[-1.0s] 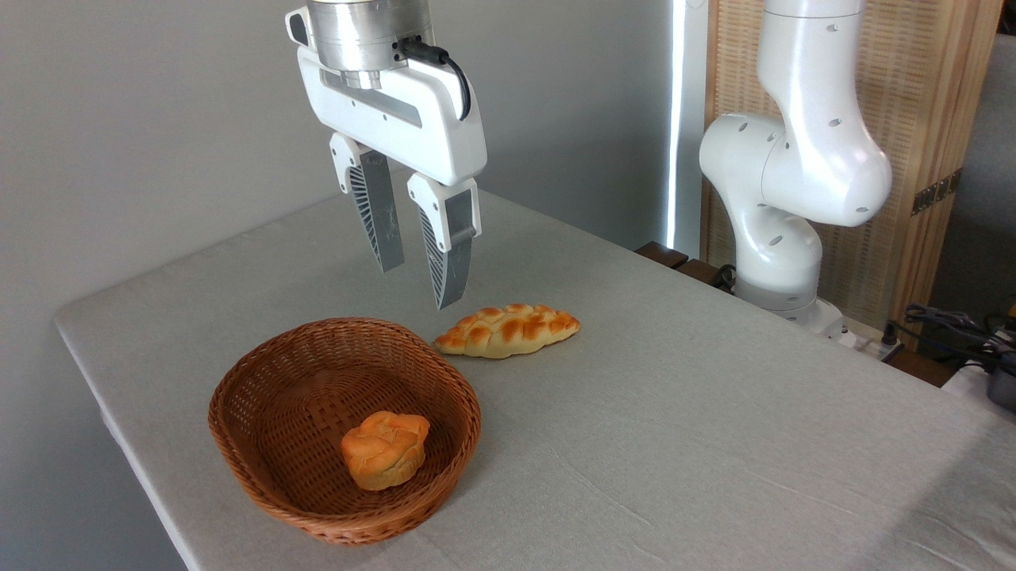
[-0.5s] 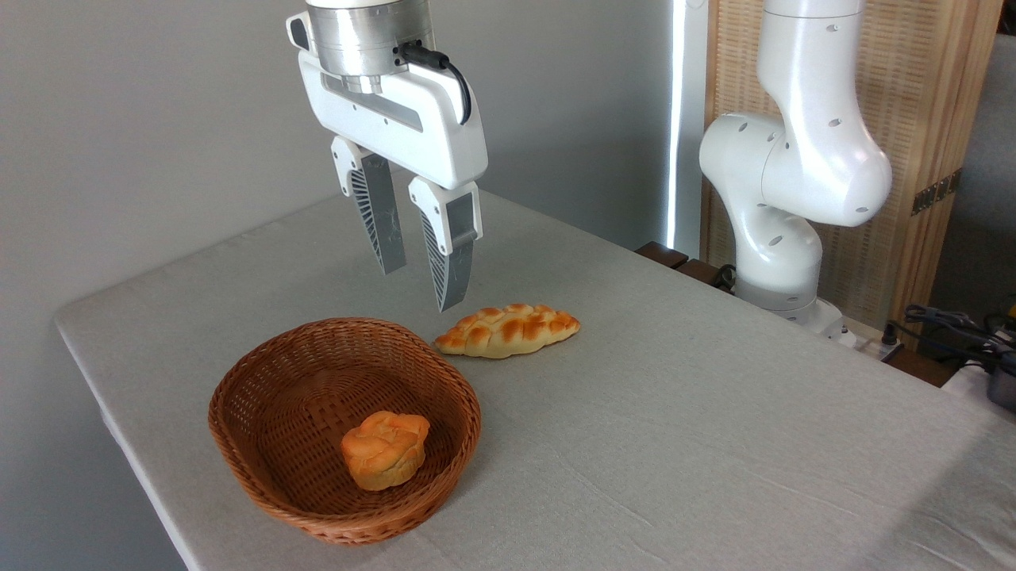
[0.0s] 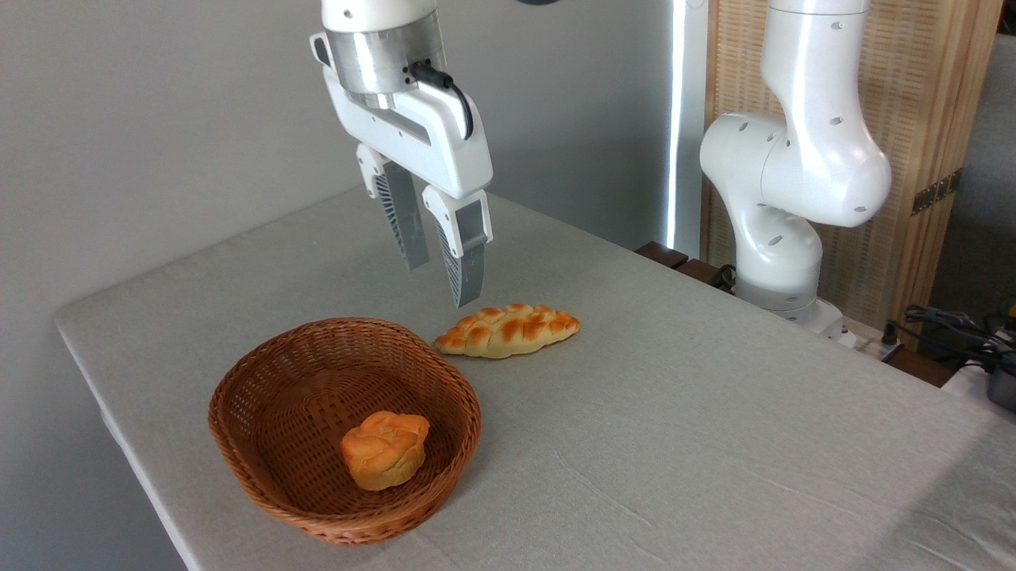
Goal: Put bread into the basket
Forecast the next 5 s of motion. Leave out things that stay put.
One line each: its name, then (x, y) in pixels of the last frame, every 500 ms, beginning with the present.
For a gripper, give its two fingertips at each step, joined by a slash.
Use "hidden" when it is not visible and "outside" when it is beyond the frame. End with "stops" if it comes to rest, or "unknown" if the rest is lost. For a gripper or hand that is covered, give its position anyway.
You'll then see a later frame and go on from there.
long braided bread loaf: (508, 332) (508, 332) (508, 332) (508, 332) (508, 332) (508, 332) (508, 330) (460, 332) (399, 335) (344, 343) (325, 371)
robot gripper: (468, 303)/(419, 265) (503, 320)/(475, 285) (530, 338)/(513, 302) (530, 343)/(514, 308) (522, 351)/(509, 316) (518, 345)/(509, 322) (518, 340)/(510, 322) (474, 340)/(465, 323) (419, 342)/(408, 325) (367, 349)/(356, 333) (344, 374)/(330, 348)

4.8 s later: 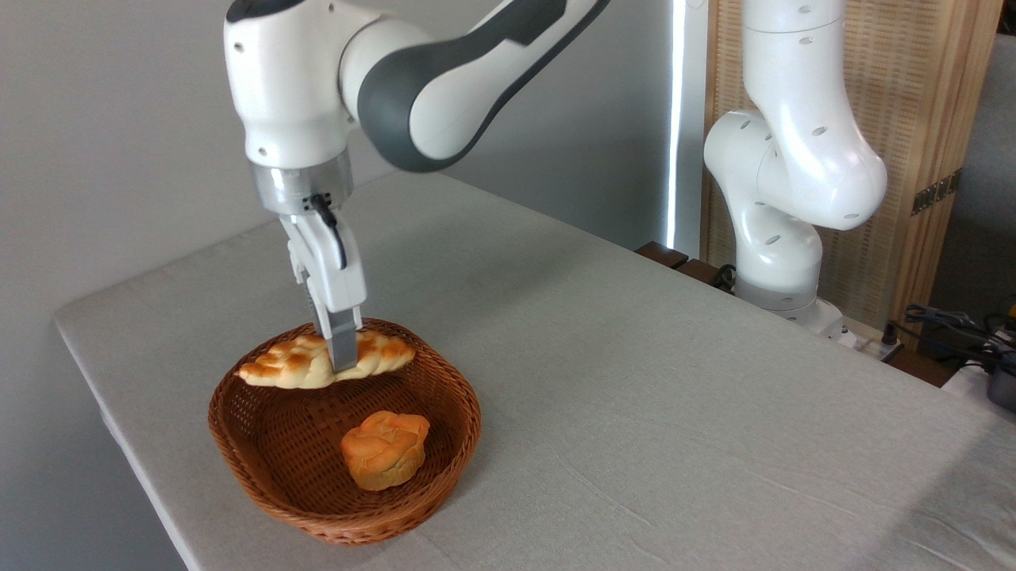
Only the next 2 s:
long braided bread loaf: (325, 360) (325, 387) (332, 412) stops
robot gripper: (345, 368)/(335, 351) (343, 384)/(322, 344) (332, 371)/(306, 324) (376, 340)/(337, 297) (421, 309)/(367, 271)

